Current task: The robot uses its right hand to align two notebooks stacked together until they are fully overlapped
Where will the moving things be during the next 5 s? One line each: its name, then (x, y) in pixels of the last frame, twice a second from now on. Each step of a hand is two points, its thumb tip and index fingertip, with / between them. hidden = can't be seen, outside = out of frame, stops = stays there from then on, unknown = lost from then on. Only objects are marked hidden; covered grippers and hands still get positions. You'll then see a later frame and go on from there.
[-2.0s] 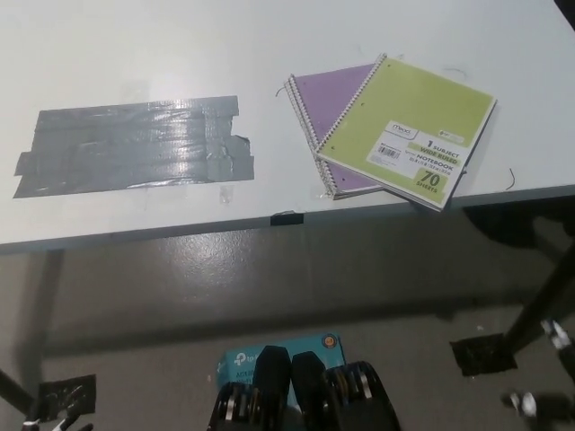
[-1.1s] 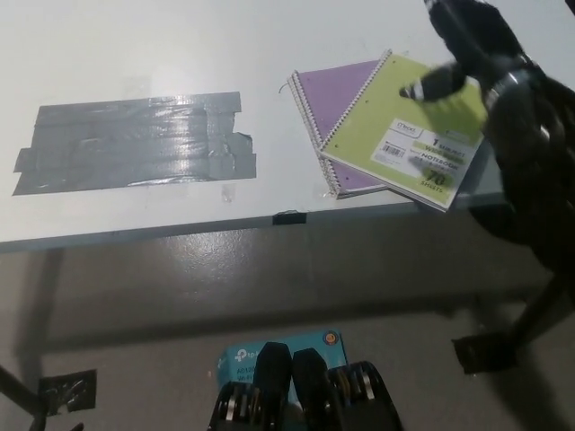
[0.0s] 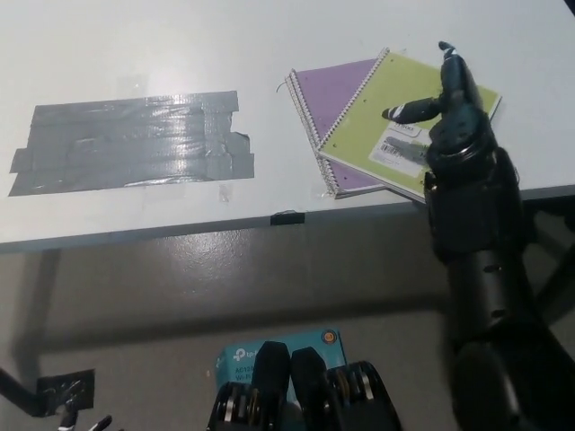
green spiral notebook: (411, 127) (414, 126) (416, 123) (418, 124) (422, 129) (410, 137) (405, 144) (407, 141) (403, 131) stops
right robot hand: (383, 114)/(440, 44) (357, 171)/(393, 93) (368, 173)/(422, 115) (370, 175)/(404, 127) (377, 182)/(399, 140) (378, 206)/(386, 158) (379, 256)/(383, 169) (385, 255)/(386, 168) (392, 243)/(384, 158) (406, 238)/(388, 154) (415, 221)/(390, 139)
left robot hand: (71, 402)/(110, 418) (89, 400)/(125, 415) (102, 403)/(133, 413) (102, 400)/(133, 409) (102, 400)/(135, 407) (101, 400)/(133, 406) (100, 400)/(131, 407) (100, 405)/(133, 413) (101, 407)/(132, 415) (100, 413)/(130, 421) (99, 414)/(128, 422)

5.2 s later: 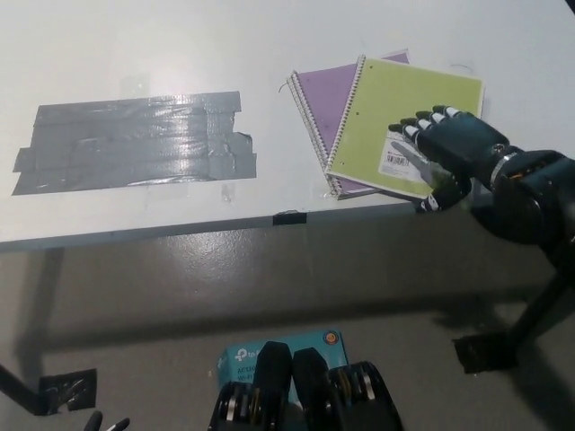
green spiral notebook: (405, 130) (405, 130) (405, 130) (405, 130) (404, 127) (406, 124) (410, 124) (422, 129) (425, 135) (421, 137) (392, 132)
right robot hand: (416, 209)/(389, 127) (423, 196)/(392, 118) (396, 123)/(386, 46) (376, 141)/(385, 54) (358, 175)/(390, 94) (362, 170)/(410, 93) (372, 169)/(414, 119) (392, 178)/(415, 140) (405, 193)/(413, 157) (406, 199)/(409, 162) (385, 196)/(381, 159)
left robot hand: (98, 412)/(128, 420) (99, 413)/(128, 421) (100, 416)/(128, 423) (101, 421)/(131, 429) (112, 423)/(140, 429) (116, 428)/(144, 429) (121, 429)/(148, 429) (132, 428)/(158, 429) (136, 428)/(162, 429) stops

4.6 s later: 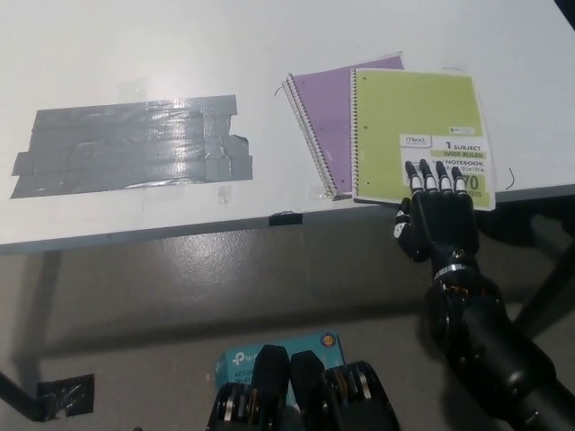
green spiral notebook: (420, 137) (385, 130) (362, 126) (360, 127) (363, 127) (365, 127) (373, 128) (381, 128) (382, 126) (381, 121) (384, 119)
right robot hand: (405, 199)/(408, 163) (380, 195)/(375, 159) (367, 193)/(355, 157) (373, 192)/(357, 158) (377, 191)/(361, 158) (379, 192)/(363, 158) (386, 194)/(371, 160) (391, 195)/(377, 161) (389, 192)/(376, 158) (386, 185)/(375, 151) (391, 184)/(378, 150)

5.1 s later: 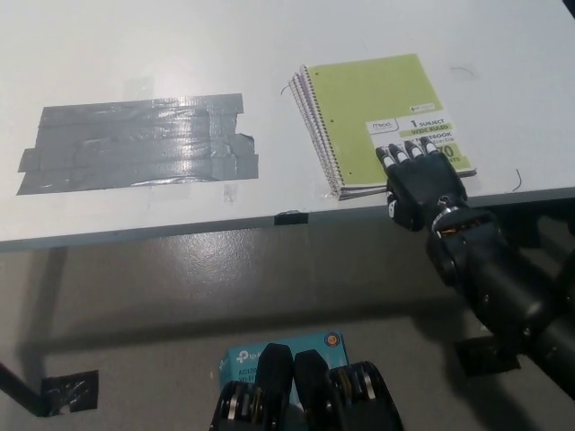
green spiral notebook: (385, 119) (387, 118) (387, 118) (387, 118) (385, 118) (380, 118) (389, 118) (392, 119) (398, 120) (384, 119) (400, 121)
right robot hand: (392, 184)/(378, 150) (402, 184)/(386, 149) (402, 184)/(385, 149) (401, 184)/(385, 149) (399, 184)/(383, 149) (393, 186)/(378, 150) (406, 180)/(398, 138) (411, 188)/(415, 106) (432, 123)/(449, 25) (556, 159)/(573, 81) outside

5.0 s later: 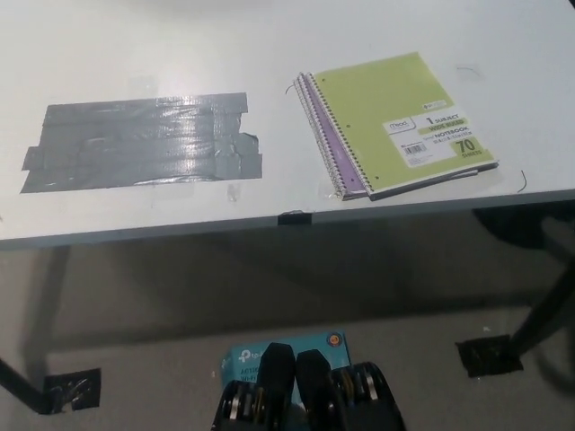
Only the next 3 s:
green spiral notebook: (400, 121) (376, 122) (396, 123) (390, 122) stops
right robot hand: outside outside outside (561, 410)/(573, 392) (531, 405)/(573, 376) (544, 421)/(568, 372) (553, 429)/(564, 370)

